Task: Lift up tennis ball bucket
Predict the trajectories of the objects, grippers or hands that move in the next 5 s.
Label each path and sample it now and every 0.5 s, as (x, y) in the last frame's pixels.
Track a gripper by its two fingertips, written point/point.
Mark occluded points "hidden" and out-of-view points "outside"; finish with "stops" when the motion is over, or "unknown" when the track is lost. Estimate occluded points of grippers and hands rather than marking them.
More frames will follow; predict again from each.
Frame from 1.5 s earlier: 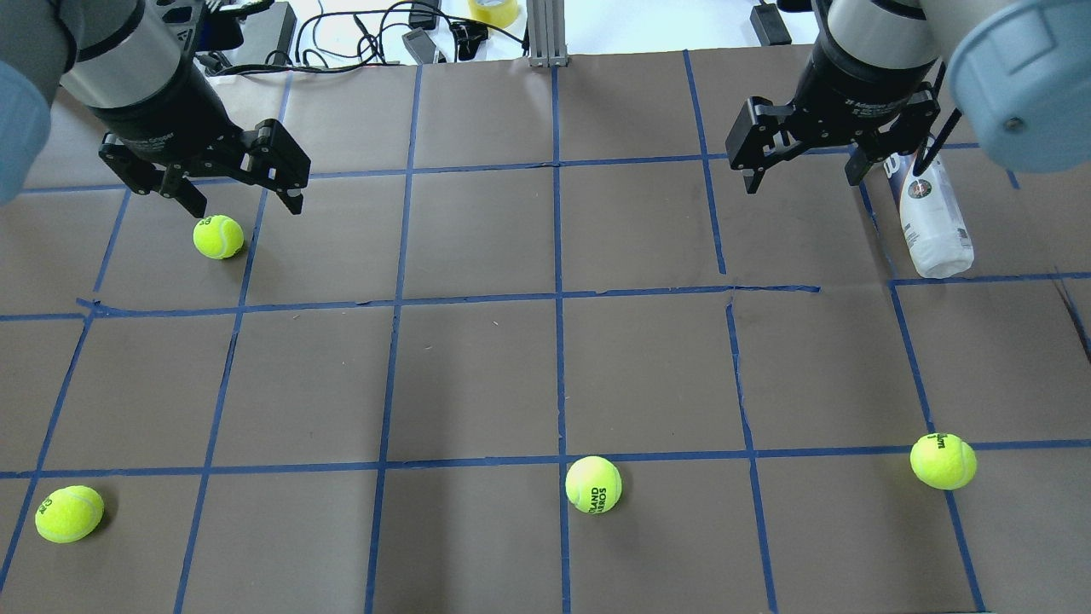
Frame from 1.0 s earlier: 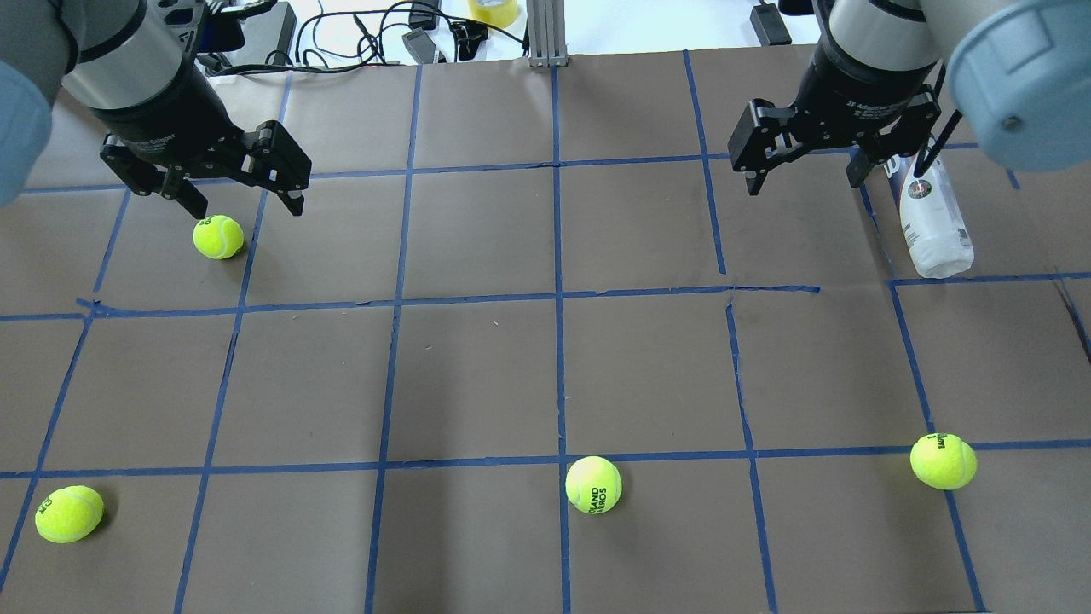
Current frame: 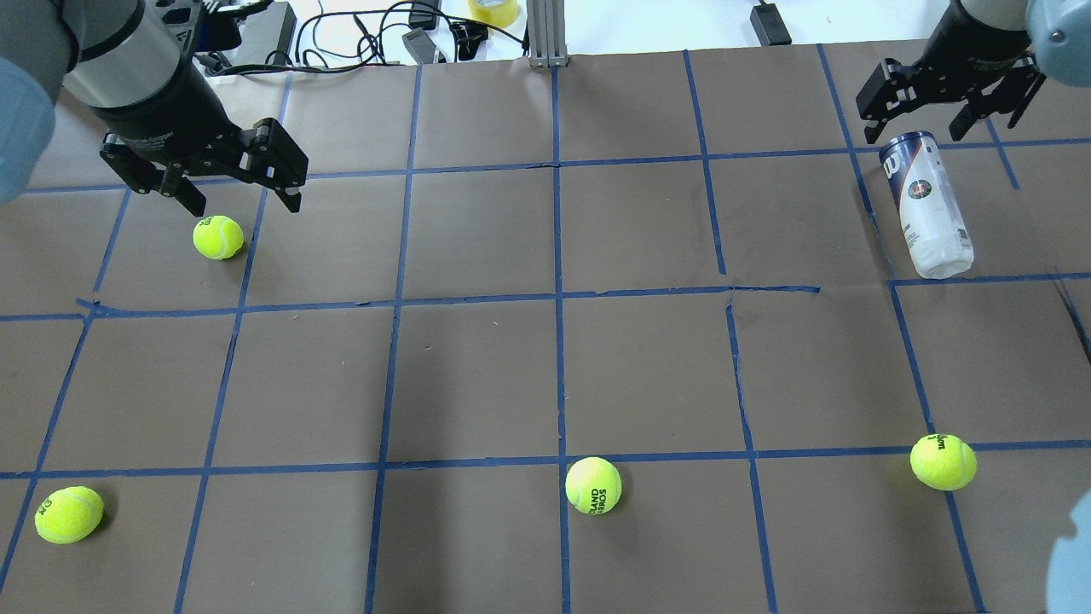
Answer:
white and blue tennis ball can: (926, 205) (926, 205) (926, 205) (926, 205) (926, 205) (928, 201) (912, 187) (808, 168) (674, 185) (575, 214) (526, 249)
robot's left gripper: (207, 210)/(294, 205) (208, 212)/(295, 207) (208, 212)/(295, 208) (209, 212)/(296, 208) (209, 212)/(296, 208) (210, 213)/(297, 208) (211, 213)/(297, 208) (210, 212)/(297, 208) (199, 208)/(286, 204) (139, 201)/(227, 192) (132, 200)/(220, 191)
robot's right gripper: (870, 137)/(950, 134) (898, 141)/(965, 138) (898, 173)/(959, 171) (892, 201)/(949, 198) (890, 209)/(945, 206) (898, 211)/(939, 208) (893, 190)/(934, 184) (787, 182)/(820, 164) (644, 203)/(668, 174) (557, 241)/(566, 204) (498, 291)/(499, 251)

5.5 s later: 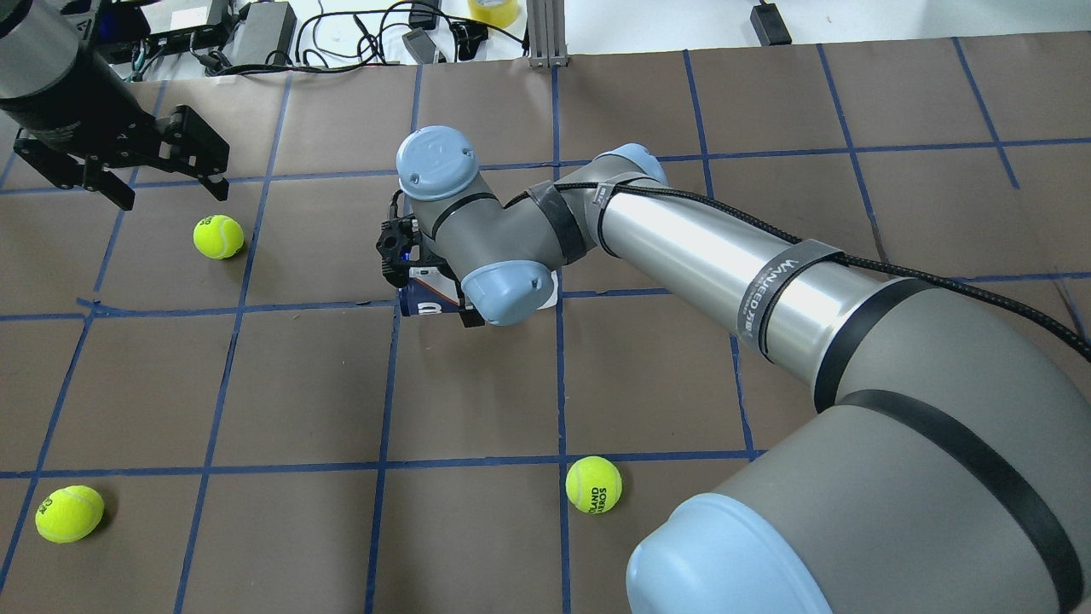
robot's left gripper: (135, 203)/(222, 194) (137, 204)/(224, 195) (140, 205)/(226, 195) (161, 207)/(244, 198) (261, 242)/(326, 227) (333, 253)/(384, 233) (362, 257)/(406, 235) (383, 265)/(424, 240) (393, 273)/(431, 247) (396, 278)/(434, 252) (403, 277)/(433, 256)
robot's right gripper: (477, 315)/(474, 272) (486, 313)/(483, 259) (513, 263)/(516, 206) (596, 193)/(613, 133) (694, 159)/(733, 102) (731, 163)/(790, 116) (738, 146)/(815, 112) (752, 136)/(832, 107) stops

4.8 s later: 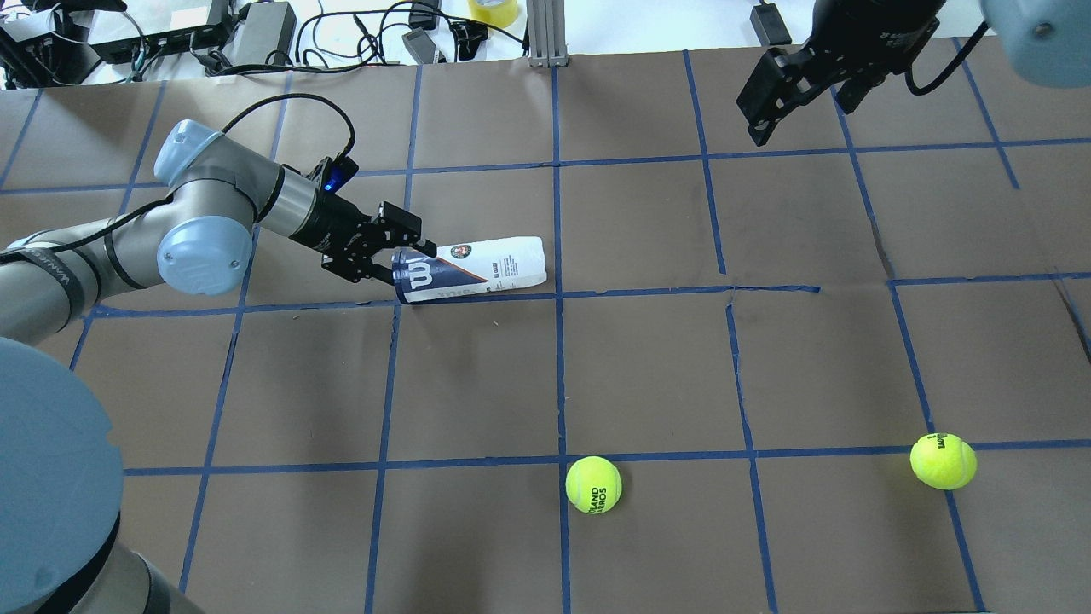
white and blue tennis ball can: (469, 271) (465, 263) (462, 255) (466, 236) (461, 207) (435, 178) (439, 181) (443, 184) stops
robot's left gripper: (397, 278)/(434, 253) (413, 274)/(428, 263) (419, 247)/(420, 247) (443, 202)/(443, 202) (445, 174)/(445, 174) (447, 146)/(447, 146) (456, 147)/(456, 147) (463, 158)/(463, 158) (460, 164)/(492, 163) (428, 144)/(499, 139) (356, 128)/(439, 123)

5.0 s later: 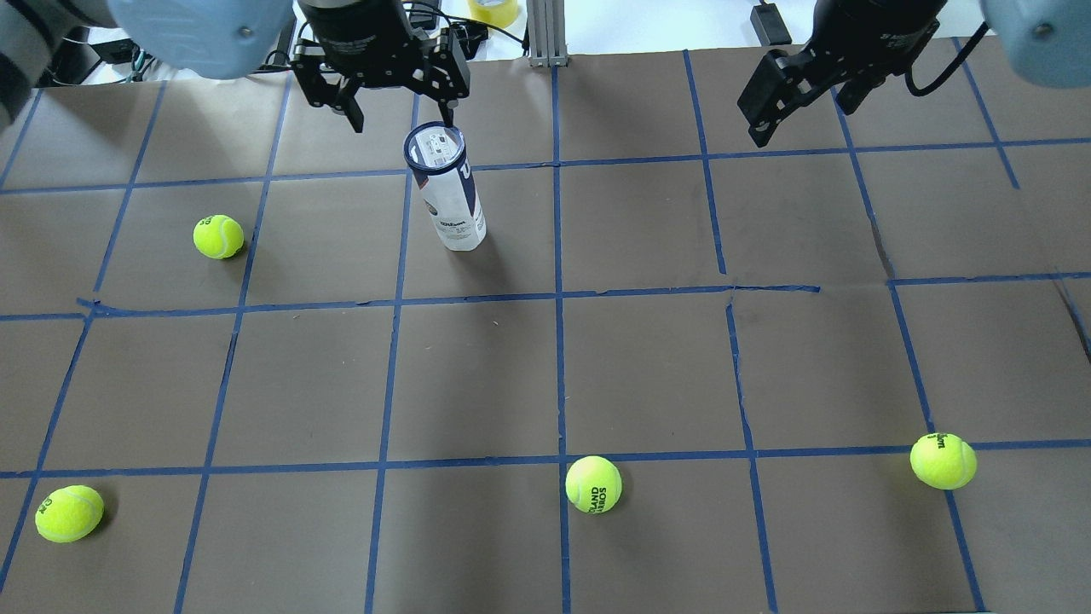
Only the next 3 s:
robot's left gripper: (366, 128)/(448, 122) (247, 153)/(337, 149) (202, 197)/(293, 191) stops

